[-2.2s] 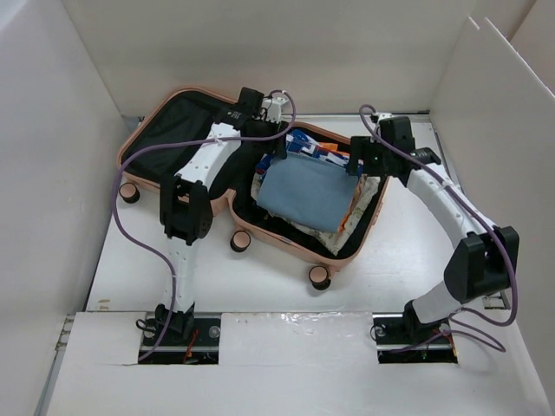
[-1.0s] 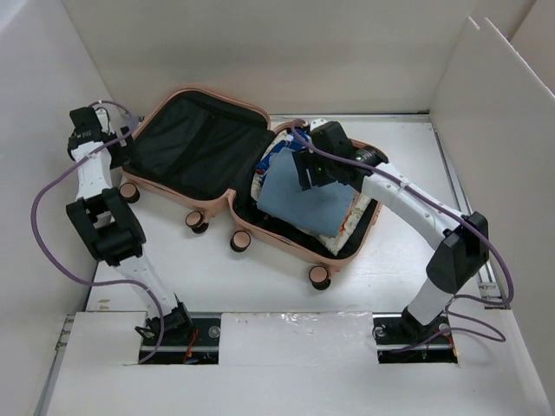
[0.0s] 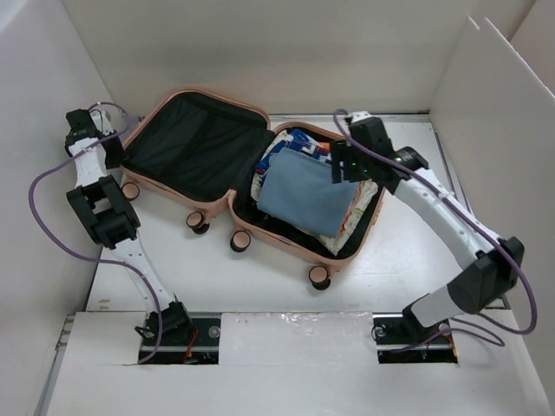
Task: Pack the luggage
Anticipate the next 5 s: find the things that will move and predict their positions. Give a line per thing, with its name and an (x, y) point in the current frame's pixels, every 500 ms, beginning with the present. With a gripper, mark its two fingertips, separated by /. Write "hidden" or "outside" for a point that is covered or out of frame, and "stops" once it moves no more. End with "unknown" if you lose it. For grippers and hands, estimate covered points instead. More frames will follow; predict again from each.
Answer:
pink hard-shell suitcase: (256, 176) (275, 159) (303, 164) (326, 184) (323, 191) (321, 190) (295, 165) (280, 161) stops
folded blue cloth: (307, 192) (315, 193) (320, 195) hidden hidden hidden hidden hidden hidden hidden hidden
robot's left gripper: (126, 163)/(130, 162) (148, 80)/(156, 82) (330, 182)/(331, 184) (349, 211)/(347, 258) (308, 140)/(327, 181) (187, 160)/(216, 166) (205, 181)/(230, 193) (192, 136)/(213, 164) (264, 213)/(243, 242) (287, 207)/(263, 232) (282, 219)/(271, 231)
robot's right gripper: (332, 174)/(356, 170) (397, 203)/(421, 210) (397, 220)/(419, 229) (427, 221)/(452, 239) (415, 223)/(439, 239) (388, 224)/(411, 235) (350, 137)/(371, 137) (351, 128)/(373, 124) (374, 171)/(398, 165) (367, 199)/(391, 196) (370, 205)/(392, 206)

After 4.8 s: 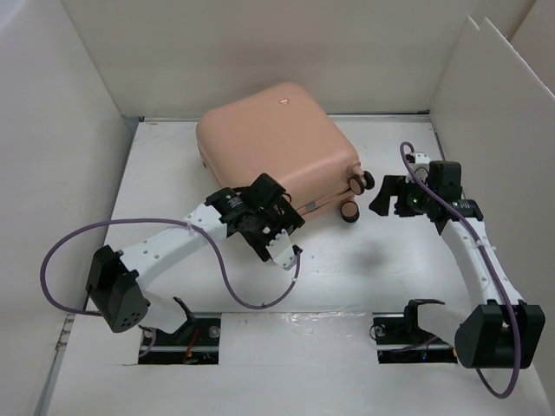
pink hard-shell suitcase: (280, 161) (275, 159) (253, 168) (237, 180) (236, 181) (235, 181) stops
robot's left gripper: (289, 212)/(267, 234) (283, 216)/(274, 230) (299, 217)/(296, 236) (330, 206)/(334, 221) (335, 187)/(341, 200) (334, 187)/(341, 200) (334, 185)/(340, 198) (333, 185)/(340, 197) (334, 183)/(340, 196) (323, 187)/(328, 201) (314, 186)/(317, 199)
robot's right gripper: (369, 205)/(392, 205) (380, 191)/(384, 192) (318, 139)/(318, 139) (358, 128)/(373, 128) (353, 215)/(358, 214) (307, 255)/(319, 247) (298, 234)/(308, 230) (305, 231)/(305, 231) (319, 223)/(319, 223) (317, 214)/(317, 214) (313, 211)/(313, 211)

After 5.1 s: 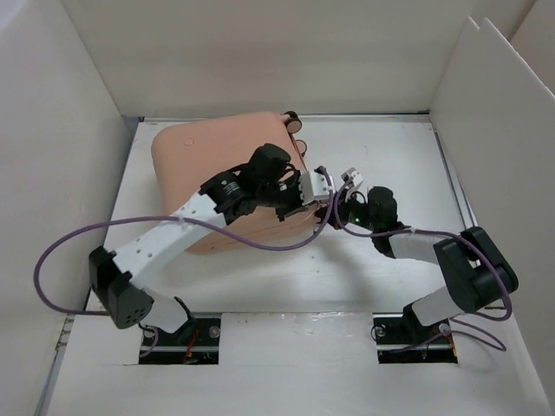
robot's left gripper: (308, 205)/(308, 208) (321, 187)/(329, 220) (321, 174)/(333, 202) (328, 183)/(334, 196) (322, 200)/(324, 214) (307, 232)/(303, 247) (290, 249)/(284, 264) (287, 250)/(280, 265) (256, 208)/(264, 249) (192, 220)/(205, 230) (143, 231)/(166, 236)
robot's right gripper: (316, 210)/(316, 210) (316, 209)/(316, 209) (316, 210)/(316, 210) (317, 210)/(317, 210) (315, 216)/(315, 216) (305, 214)/(305, 214) (321, 191)/(321, 191) (325, 170)/(325, 170) (322, 161)/(322, 161) (317, 155)/(317, 155) (314, 153)/(314, 153)

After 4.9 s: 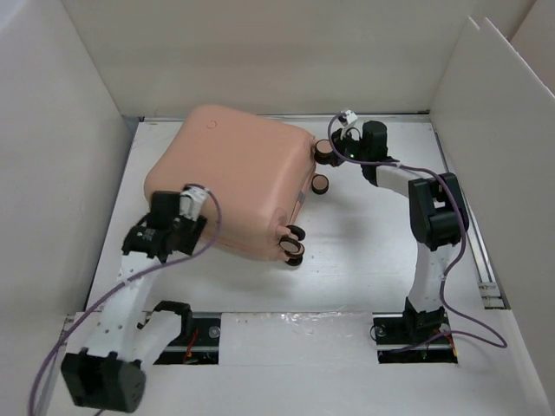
pink hard-shell suitcase: (231, 181) (236, 166) (236, 154) stops
robot's left gripper: (167, 232)/(188, 242) (147, 203)/(169, 208) (162, 137)/(185, 149) (261, 183)/(274, 215) (251, 202)/(272, 228) (249, 212)/(264, 227) (247, 215)/(261, 228) (243, 205)/(269, 224) (249, 207)/(266, 220) (242, 202)/(267, 225) (237, 197)/(264, 218)
robot's right gripper: (314, 153)/(314, 153) (318, 155)/(318, 155) (318, 178)/(318, 178) (282, 218)/(282, 218) stops

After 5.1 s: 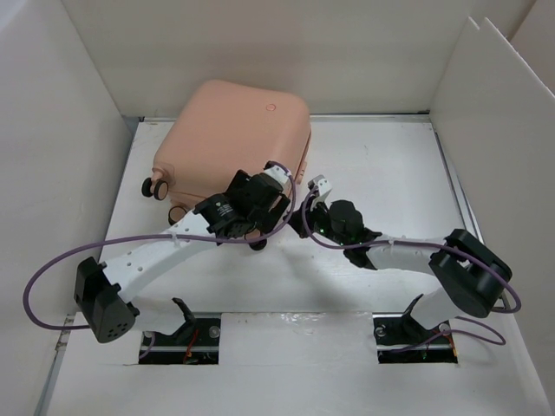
pink hard-shell suitcase: (234, 153) (233, 153) (233, 153) (234, 156) (237, 161) (235, 163) (231, 166) (229, 168) (222, 174) (200, 178) (201, 184)
robot's left gripper: (237, 198)/(265, 216) (250, 206)/(264, 213) (248, 206)/(261, 213) (246, 209)/(260, 217) (238, 218)/(249, 229) (234, 220)/(246, 233) (203, 170)/(240, 191) (138, 186)/(164, 184) (124, 179)/(149, 183) (221, 121)/(238, 142) (229, 159)/(245, 185)
robot's right gripper: (283, 217)/(283, 217) (282, 216)/(282, 216) (283, 215)/(283, 215) (304, 194)/(304, 194) (333, 144)/(333, 144) (310, 128)/(310, 128) (305, 132)/(305, 132) (304, 138)/(304, 138) (302, 176)/(302, 176) (252, 253)/(252, 253) (253, 255)/(253, 255)

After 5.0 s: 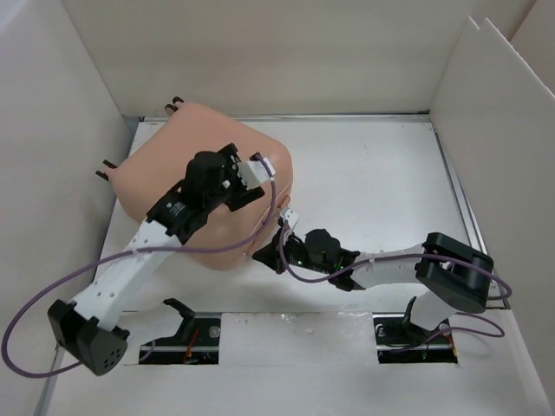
robot's left gripper: (229, 162)/(245, 188) (241, 187)/(254, 214) (241, 187)/(253, 214) (276, 211)/(283, 238) (270, 214)/(282, 232) (271, 219)/(280, 231) (271, 235)/(273, 240) (262, 252)/(262, 258) (254, 249)/(255, 256) (265, 161)/(281, 185) (92, 173)/(117, 168)
robot's right gripper: (253, 254)/(253, 254) (267, 230)/(267, 230) (304, 174)/(304, 174) (299, 163)/(299, 163) (300, 166)/(300, 166) (301, 167)/(301, 167) (306, 176)/(306, 176) (298, 174)/(298, 174) (283, 170)/(283, 170) (282, 166)/(282, 166) (281, 166)/(281, 166)

